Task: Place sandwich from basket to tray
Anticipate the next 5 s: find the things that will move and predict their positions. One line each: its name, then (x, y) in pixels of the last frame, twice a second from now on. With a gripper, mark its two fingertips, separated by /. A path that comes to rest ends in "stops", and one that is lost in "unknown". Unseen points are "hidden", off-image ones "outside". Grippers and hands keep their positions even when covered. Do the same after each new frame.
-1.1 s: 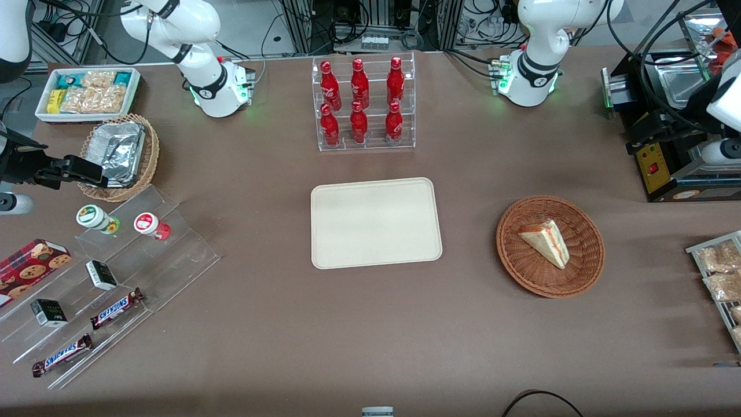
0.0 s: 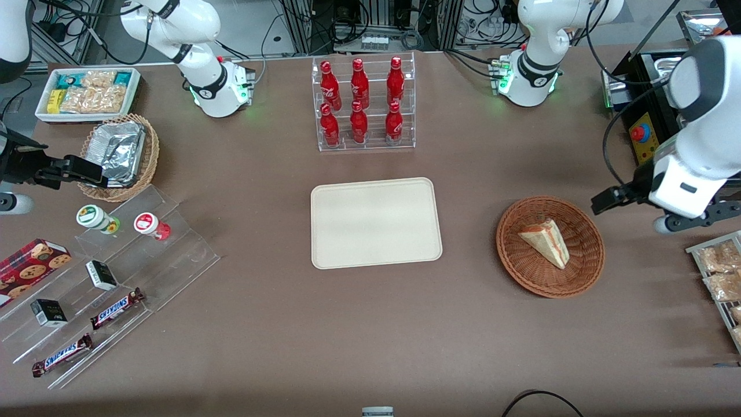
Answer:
triangular sandwich: (546, 242) (546, 242) (546, 242) (546, 242) (546, 242) (546, 242) (548, 242) (535, 240) (477, 234) (412, 227) (387, 220)
gripper: (597, 210)/(636, 199) (572, 234)/(595, 212) (557, 232)/(576, 208) (547, 240)/(566, 217) (542, 241)/(560, 219) (535, 242)/(553, 223) (540, 239)/(546, 231) (541, 228)/(546, 225) (466, 214)/(472, 212) (403, 207)/(409, 206) (383, 201)/(389, 200)

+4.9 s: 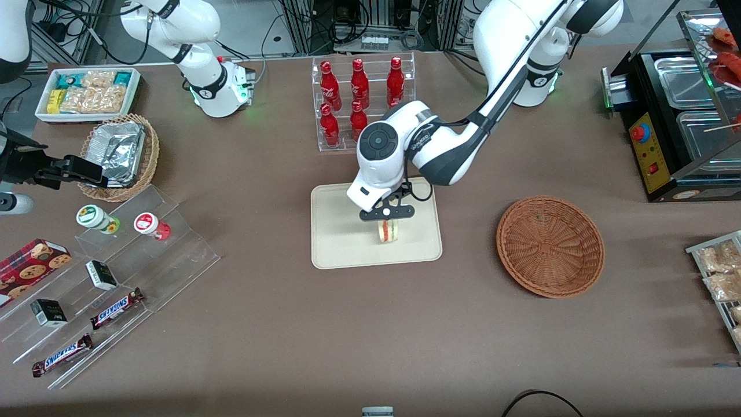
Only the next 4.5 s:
triangular sandwich: (388, 220) (380, 219) (374, 218) stops
gripper: (384, 201)/(390, 201) (380, 202)/(386, 202) (371, 202)/(376, 202) (370, 206)/(376, 205) (358, 210)/(385, 207) (382, 215)/(418, 207) (444, 204)/(486, 195) (530, 198)/(577, 192) (621, 192)/(670, 186) (656, 167)/(705, 163)

